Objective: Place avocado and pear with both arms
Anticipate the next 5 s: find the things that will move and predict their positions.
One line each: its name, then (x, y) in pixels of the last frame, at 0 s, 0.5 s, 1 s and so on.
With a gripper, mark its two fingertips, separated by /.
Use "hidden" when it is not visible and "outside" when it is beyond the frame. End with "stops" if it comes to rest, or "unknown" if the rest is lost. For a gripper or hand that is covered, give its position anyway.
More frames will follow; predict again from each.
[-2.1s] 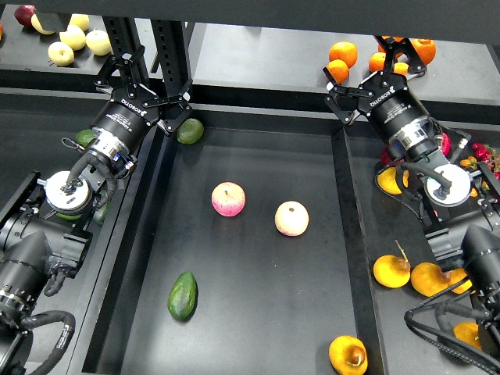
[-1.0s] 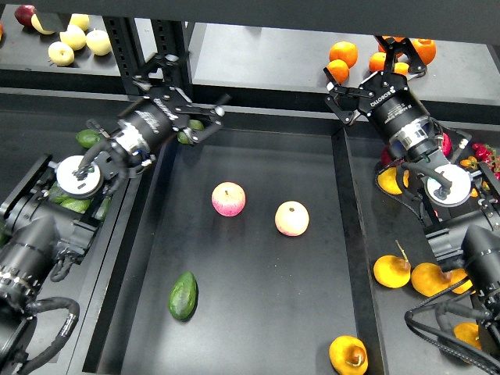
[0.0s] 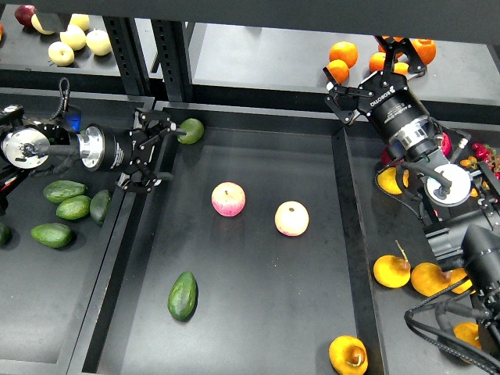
elongated green avocado: (182, 295) (182, 295) (182, 295) (182, 295) (182, 295) (182, 296) (182, 297) (169, 287) (140, 242) (97, 229) (53, 236)
robot's left gripper: (175, 139)/(161, 178) (166, 207)/(136, 234) (175, 249)/(141, 270) (181, 260)/(145, 277) (185, 271)/(149, 288) (190, 278)/(154, 295) (187, 288)/(154, 302) (175, 292)/(167, 297) (156, 240)/(149, 245) (82, 214)/(74, 220) (43, 224)/(34, 231)
robot's right gripper: (379, 31)/(333, 65) (380, 32)/(333, 66) (380, 39)/(334, 72) (380, 40)/(334, 72) (380, 41)/(334, 73) (380, 41)/(334, 73) (380, 40)/(334, 73) (380, 41)/(334, 74) (379, 46)/(334, 78) stops

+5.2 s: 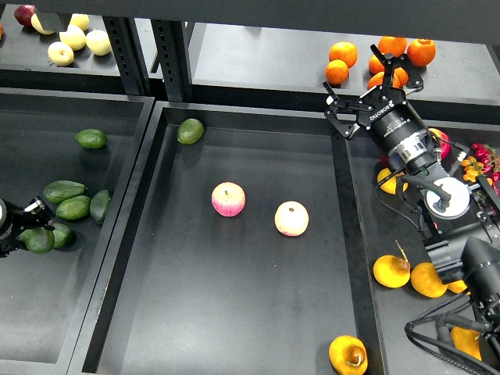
elongated green avocado: (36, 239) (29, 247) (29, 256) (36, 264) (43, 271) (46, 271) (49, 269) (50, 268) (50, 268) (50, 268) hidden
robot's left gripper: (30, 230)/(21, 237) (11, 242)/(1, 250) (22, 255)/(13, 263) (29, 260)/(18, 270) (39, 262)/(18, 280) (46, 255)/(17, 280) (59, 229)/(34, 259) (128, 142)/(128, 179) (135, 80)/(151, 120) (171, 46)/(205, 86) (143, 42)/(189, 76)

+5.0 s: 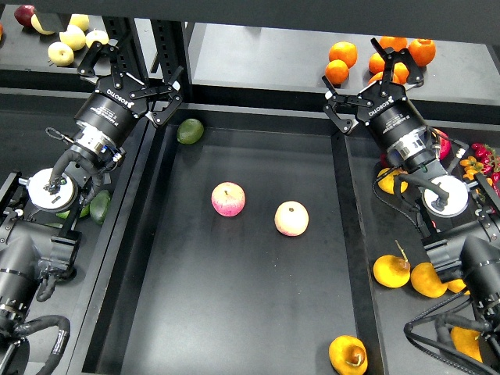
robot's left gripper: (143, 42)/(189, 76) (137, 39)/(185, 70) (144, 45)/(191, 76) (144, 50)/(190, 81) stops
robot's right gripper: (377, 41)/(331, 74) (369, 47)/(325, 81) (304, 64)/(278, 113) (327, 94)/(318, 147) (341, 181)/(351, 226) (376, 253)/(394, 296) (371, 299)/(393, 341) (355, 310)/(377, 352) (351, 318)/(374, 360) (347, 324)/(367, 361) (350, 335)/(363, 360)

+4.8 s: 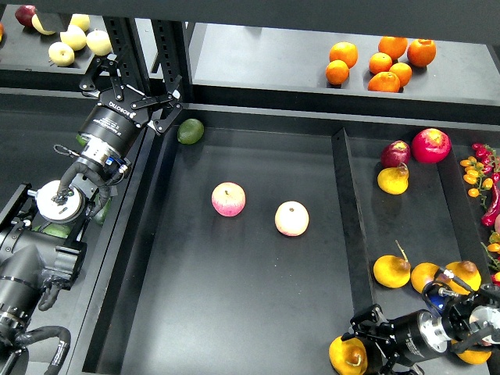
yellow pear: (348, 355) (346, 355) (342, 347) (336, 305) (382, 287) (420, 324) (428, 342) stops
robot's left gripper: (144, 54)/(190, 85) (144, 57)/(190, 87) (144, 60)/(189, 89) (145, 61)/(190, 91) (145, 61)/(190, 91) (145, 60)/(190, 90) (144, 59)/(190, 89) (144, 60)/(189, 90) (143, 62)/(188, 92) stops
robot's right gripper: (349, 329)/(366, 359) (349, 340)/(355, 352) (353, 321)/(353, 323) (351, 275)/(351, 277) (416, 266)/(417, 268) (447, 318)/(448, 322) (446, 332)/(449, 342) (450, 313)/(460, 360) (448, 262)/(444, 308) (439, 202)/(422, 245) (385, 146)/(353, 182)

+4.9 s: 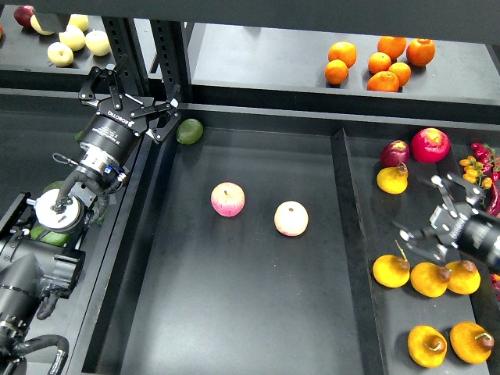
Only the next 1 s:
robot's right gripper: (394, 148)/(361, 185) (350, 112)/(316, 150) (351, 86)/(313, 118)

